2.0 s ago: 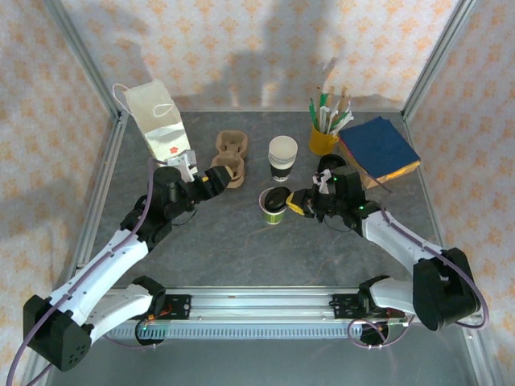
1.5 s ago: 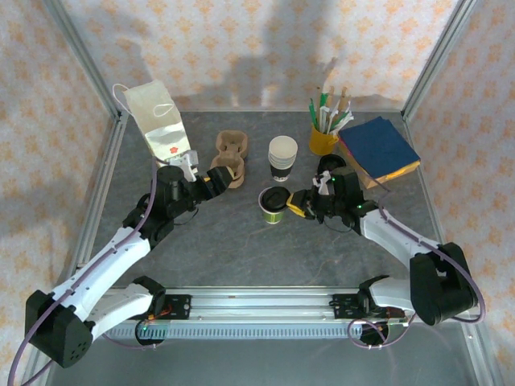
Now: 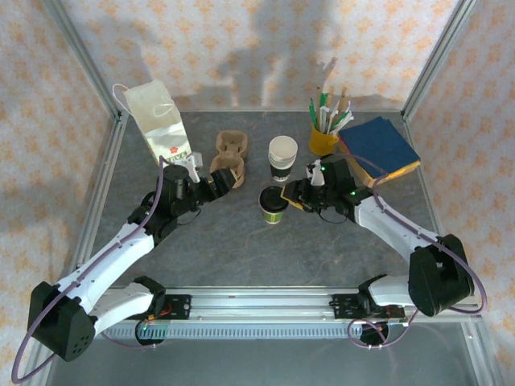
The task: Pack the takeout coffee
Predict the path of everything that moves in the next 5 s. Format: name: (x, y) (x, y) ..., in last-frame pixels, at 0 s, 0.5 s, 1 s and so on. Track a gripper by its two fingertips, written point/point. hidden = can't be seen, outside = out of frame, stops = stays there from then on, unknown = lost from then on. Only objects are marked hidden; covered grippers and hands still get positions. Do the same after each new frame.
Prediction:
robot's left gripper: (218, 183)/(234, 175) (218, 184)/(234, 176) (239, 198)/(259, 194) (249, 197)/(267, 194) (252, 197)/(267, 194) (251, 199)/(264, 196) (247, 196)/(263, 193) (216, 174)/(234, 170) (203, 179)/(221, 173) (201, 183)/(220, 177) (201, 183)/(219, 177)
robot's right gripper: (282, 195)/(289, 200) (280, 191)/(287, 196) (284, 192)/(295, 198) (283, 195)/(294, 200) (282, 198)/(293, 202) (282, 198)/(291, 203) (283, 195)/(295, 200) (269, 188)/(289, 192) (261, 197)/(286, 197) stops

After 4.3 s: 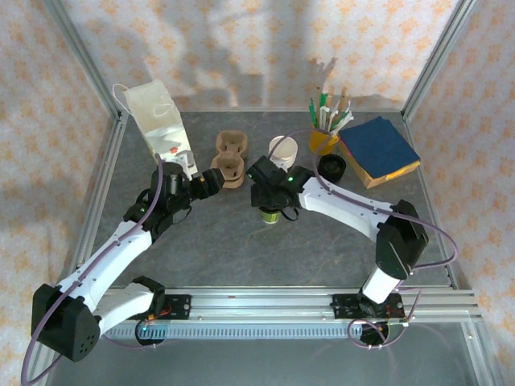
black cup lid: (271, 200) (273, 198) (274, 196) (313, 188) (360, 180) (370, 179) (372, 181) hidden hidden (372, 181) (372, 181)
green paper cup: (271, 206) (273, 204) (274, 203) (313, 195) (358, 187) (368, 187) (369, 187) (369, 187) (369, 187) hidden hidden
robot's right gripper: (260, 197)/(285, 196) (261, 199)/(284, 197) (261, 198)/(284, 196) (311, 186)/(332, 189) (353, 175)/(373, 184) (363, 173)/(384, 184) (362, 170)/(386, 181) (358, 149)/(382, 161) (295, 163)/(313, 170) (284, 172)/(301, 178) (285, 171)/(303, 178)

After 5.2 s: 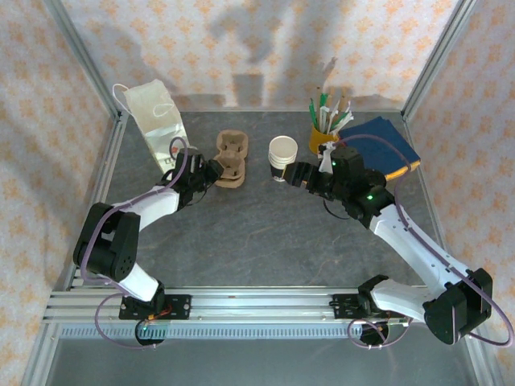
brown pulp cup carrier: (230, 154) (231, 145) (232, 135) (234, 144) (236, 153) (241, 160) (241, 162) (241, 162) (241, 161) (242, 165) (247, 171)
robot's left gripper: (214, 172)/(220, 167) (217, 165)/(218, 164) (212, 154)/(213, 154) (202, 154)/(203, 154) (206, 167)/(206, 167) (209, 170)/(209, 170) (209, 170)/(209, 170) (209, 170)/(209, 170) (209, 170)/(210, 170) (205, 170)/(213, 169) (142, 125)/(165, 115)
robot's right gripper: (285, 171)/(303, 178) (285, 171)/(303, 178) (285, 167)/(303, 170) (258, 145)/(279, 140) (238, 154)/(260, 143) (234, 163)/(255, 149) (235, 167)/(252, 153) (235, 167)/(251, 154) (236, 164)/(248, 155) (239, 166)/(247, 160) (245, 173)/(253, 166)

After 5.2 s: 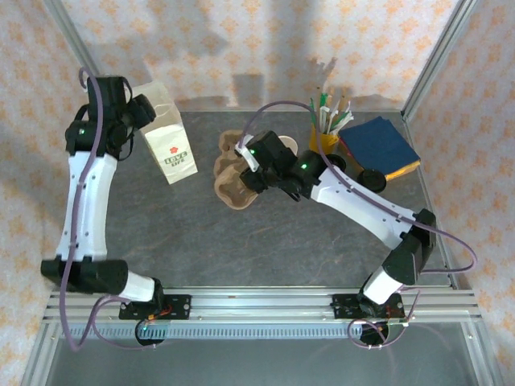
brown pulp cup carrier: (249, 174) (253, 176) (254, 177) (256, 177) (258, 176) (260, 176) (269, 178) (280, 183) (277, 176) (265, 181) (261, 194)
white paper bag: (161, 132) (161, 132) (162, 132) (160, 134) (156, 139) (152, 143) (178, 170) (211, 206) (241, 213) (249, 213) (251, 215)
robot's left gripper: (119, 120)/(142, 108) (118, 125)/(131, 118) (126, 122)/(138, 115) (126, 116)/(138, 109) (136, 127)/(140, 125) (134, 140)/(134, 140) (155, 170)/(156, 169) (187, 203)/(188, 203) (223, 208)/(224, 208) (233, 206)/(233, 206) (238, 207)/(238, 207)
robot's right gripper: (247, 176)/(254, 169) (251, 179)/(259, 172) (251, 179)/(259, 172) (251, 179)/(259, 172) (252, 179)/(260, 172) (254, 179)/(262, 172) (264, 179)/(273, 172) (274, 190)/(282, 183) (273, 181)/(281, 173) (260, 188)/(267, 181) (257, 200)/(263, 191)

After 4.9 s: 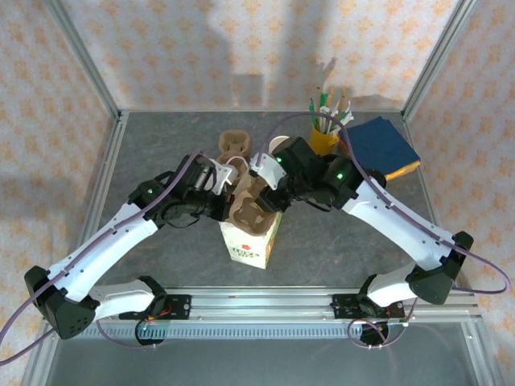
robot's left gripper: (237, 207)/(237, 207) (239, 208)/(239, 208) (239, 206)/(240, 207) (239, 206)/(240, 207) (240, 205)/(241, 205) (241, 205)/(241, 205) (238, 203)/(242, 205) (241, 193)/(242, 194) (240, 193)/(243, 194) (236, 200)/(238, 200) (237, 199)/(238, 199)
robot's right gripper: (258, 200)/(264, 191) (256, 204)/(261, 194) (258, 199)/(263, 189) (256, 200)/(262, 190) (259, 206)/(265, 197) (264, 208)/(270, 200) (264, 210)/(271, 202) (265, 211)/(272, 202) (265, 211)/(271, 202) (265, 206)/(271, 197) (267, 201)/(274, 192)

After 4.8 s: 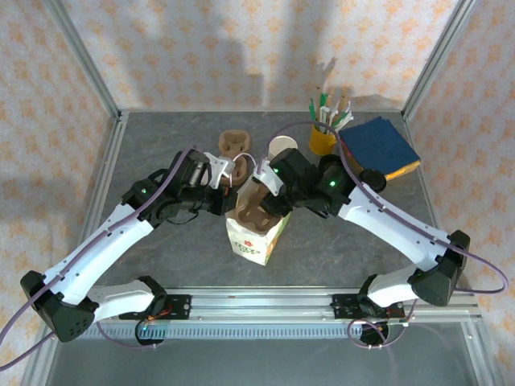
brown pulp cup carrier: (263, 196) (263, 196) (263, 198) (264, 196) (271, 186) (270, 187) (268, 193) (267, 198) (265, 204) (264, 209) (264, 214)
robot's right gripper: (266, 202)/(272, 193) (267, 202)/(274, 193) (266, 207)/(273, 198) (265, 202)/(272, 193) (271, 186)/(279, 176) (270, 191)/(278, 182) (264, 202)/(271, 193) (265, 208)/(272, 200) (265, 211)/(272, 203) (265, 216)/(273, 208) (269, 223)/(276, 214)

